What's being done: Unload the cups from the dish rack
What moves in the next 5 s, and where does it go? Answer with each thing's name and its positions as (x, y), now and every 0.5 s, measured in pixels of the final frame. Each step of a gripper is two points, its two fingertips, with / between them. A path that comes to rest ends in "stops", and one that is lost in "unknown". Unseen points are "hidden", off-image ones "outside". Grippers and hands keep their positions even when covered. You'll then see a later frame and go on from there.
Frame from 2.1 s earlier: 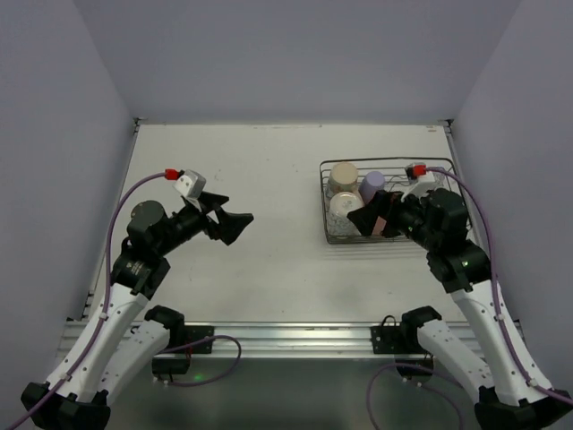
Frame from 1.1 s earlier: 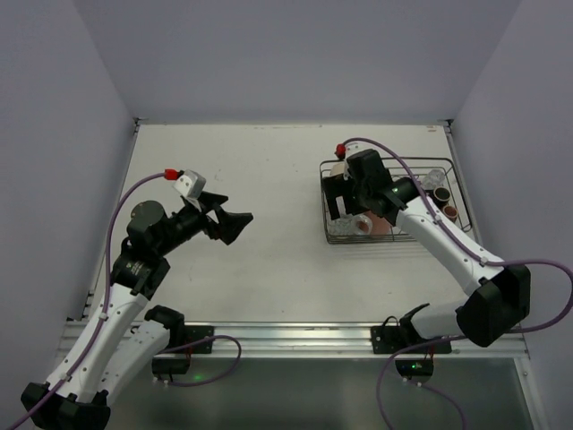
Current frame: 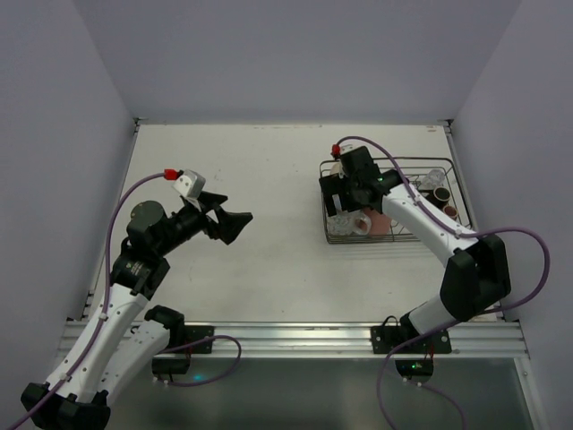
white floral mug with orange interior: (345, 215) (345, 215) (345, 215) (347, 209) (343, 199) (328, 198) (314, 198) (291, 186) (263, 171) (218, 180) (191, 185)
robot's left gripper: (227, 197)/(251, 215) (227, 197)/(251, 215) (228, 197)/(251, 214) (241, 200)/(260, 213) (277, 209)/(287, 217) (302, 209)/(310, 215) (310, 199)/(313, 204) (306, 197)/(307, 198) (278, 155)/(282, 155) (207, 177)/(212, 176) (195, 182)/(199, 181)
robot's right gripper: (331, 210)/(360, 201) (330, 209)/(359, 201) (332, 209)/(360, 203) (339, 201)/(368, 196) (342, 189)/(372, 188) (333, 192)/(357, 192) (322, 196)/(337, 196) (320, 192)/(330, 194) (330, 199)/(349, 200) (326, 208)/(348, 205) (322, 213)/(345, 207)

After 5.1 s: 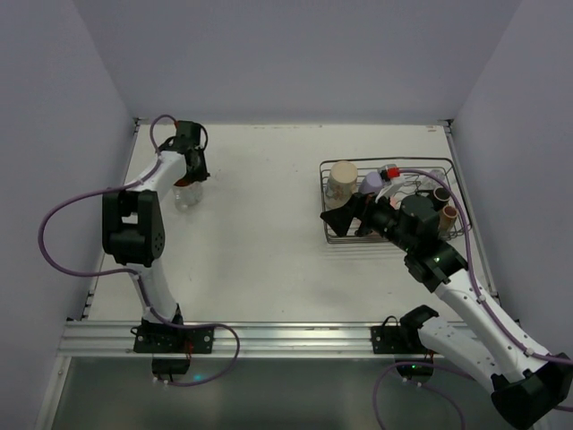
tall cream mug with blue pattern: (342, 186) (342, 186) (342, 186) (342, 186) (342, 186) (342, 186) (344, 177) (343, 167) (321, 173) (298, 177) (277, 175)
robot's left gripper: (196, 181)/(200, 180) (185, 174)/(209, 170) (208, 140)/(239, 140) (238, 186)/(262, 200) (233, 188)/(259, 201) (234, 188)/(259, 202) (243, 189)/(266, 202) (266, 189)/(282, 198) (283, 184)/(294, 191) (290, 182)/(293, 185) (280, 179)/(282, 180)
robot's right gripper: (322, 213)/(346, 207) (326, 214)/(351, 209) (331, 183)/(363, 179) (332, 180)/(363, 173) (328, 179)/(357, 172) (329, 182)/(356, 175) (333, 179)/(359, 174) (344, 153)/(372, 153) (324, 163)/(343, 166) (308, 168)/(317, 173) (301, 172)/(310, 178)

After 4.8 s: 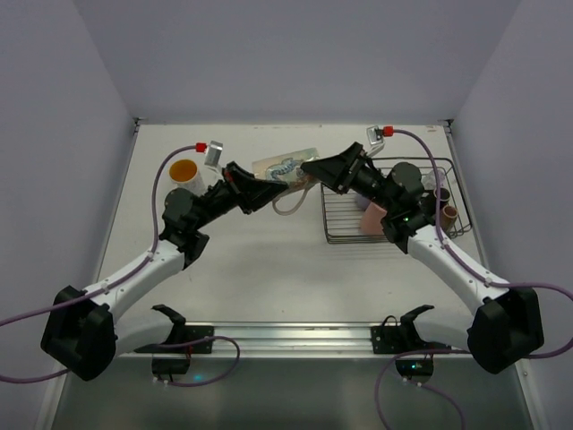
tall cream mug with blue pattern: (286, 175) (258, 176) (230, 175) (227, 176) (224, 173) stops
pink cup: (378, 215) (378, 215) (378, 215) (378, 215) (378, 215) (378, 215) (378, 215) (374, 204) (355, 192) (321, 193) (309, 182)
robot's left gripper: (284, 180)/(285, 182) (260, 172)/(263, 172) (236, 171)/(239, 171) (235, 173)/(239, 173) (230, 171)/(237, 172) (222, 157)/(248, 158) (254, 169)/(278, 173) (277, 206)/(293, 212) (297, 201)/(307, 207) (311, 200)/(313, 202) (299, 166)/(300, 166)
robot's right gripper: (302, 165)/(308, 171) (301, 181)/(315, 186) (317, 189)/(339, 190) (323, 195)/(348, 193) (343, 189)/(375, 189) (369, 197)/(403, 202) (367, 206)/(397, 210) (377, 199)/(400, 203) (355, 190)/(371, 191) (330, 197)/(339, 199) (330, 201)/(346, 207)

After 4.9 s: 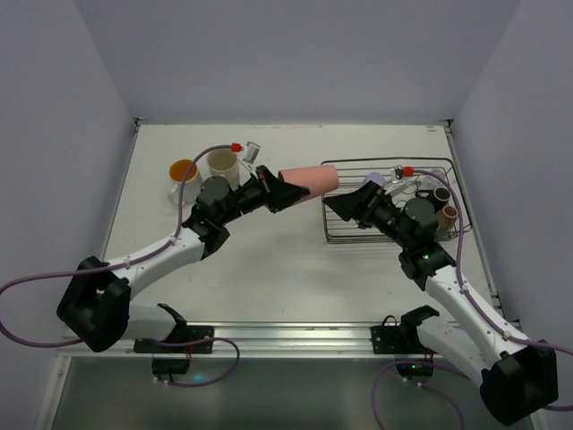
pink cup: (309, 182) hidden (261, 168) (260, 175) stops
lavender cup: (371, 190) (371, 190) (371, 190) (371, 190) (371, 190) (371, 190) (371, 190) (371, 190) (357, 177) (325, 191) (309, 160)
robot's left gripper: (307, 188)/(308, 188) (276, 148)/(278, 148) (268, 173)/(270, 173) (266, 183)/(269, 184) (255, 176)/(277, 185) (246, 141)/(279, 149) (265, 206)/(288, 219) (274, 210)/(294, 224) (292, 207)/(308, 216) (306, 197)/(316, 205) (308, 178)/(308, 178)
robot's right gripper: (325, 199)/(339, 203) (340, 200)/(362, 204) (340, 205)/(364, 208) (339, 205)/(363, 208) (346, 193)/(375, 197) (359, 186)/(391, 192) (362, 182)/(393, 187) (364, 180)/(385, 182) (360, 168)/(379, 171) (331, 187)/(340, 188) (321, 193)/(332, 197)

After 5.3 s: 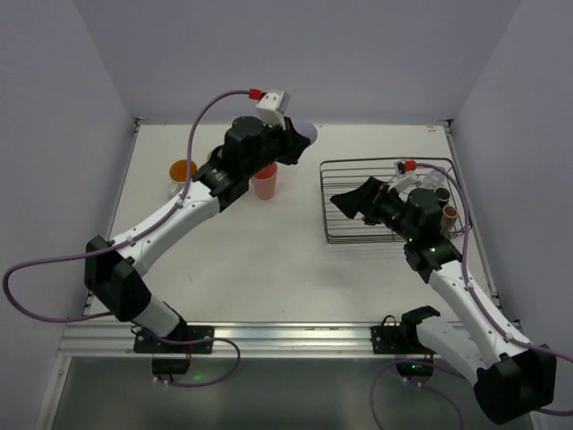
lavender cup: (300, 136) hidden hidden (300, 185) stops
robot's left gripper: (306, 141)/(308, 141) (299, 177)/(301, 178) (306, 183)/(307, 184) (305, 190)/(307, 191) (299, 187)/(311, 193) (293, 176)/(314, 186) (295, 160)/(320, 172) (253, 206)/(276, 227) (250, 218)/(273, 241) stops
robot's right gripper: (332, 197)/(351, 201) (343, 200)/(367, 202) (344, 200)/(367, 202) (349, 202)/(373, 201) (349, 203)/(373, 202) (357, 200)/(382, 201) (377, 197)/(394, 201) (432, 203)/(449, 216) (443, 198)/(461, 213) (438, 206)/(458, 220) (439, 209)/(456, 220)

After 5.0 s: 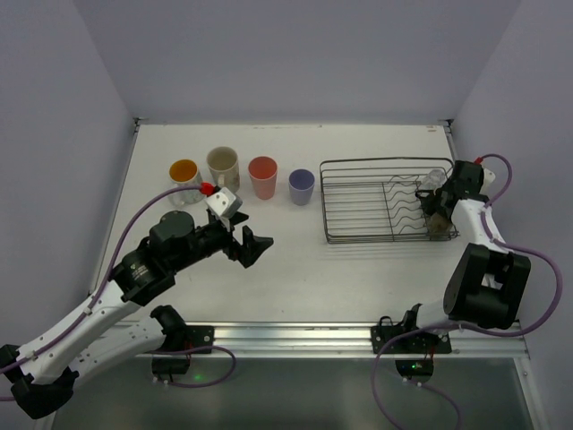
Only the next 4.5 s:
small brown mug: (444, 221) (443, 205) (414, 194) (376, 189) (353, 189) (332, 190) (274, 201) (214, 221) (199, 230) (195, 231)
robot's left gripper: (249, 217)/(272, 240) (251, 217)/(274, 240) (269, 221)/(290, 241) (322, 202)/(341, 211) (339, 186)/(353, 192) (340, 194)/(341, 195) (287, 183)/(290, 184) (211, 226)/(215, 226) (200, 231)/(212, 229) (184, 210)/(216, 206)
robot's right gripper: (439, 209)/(456, 220) (447, 191)/(465, 203) (421, 181)/(436, 192) (374, 178)/(383, 185) (360, 186)/(366, 191) (347, 189)/(349, 194) (348, 194)/(358, 200) (348, 204)/(365, 207) (349, 206)/(367, 208) (352, 202)/(373, 207)

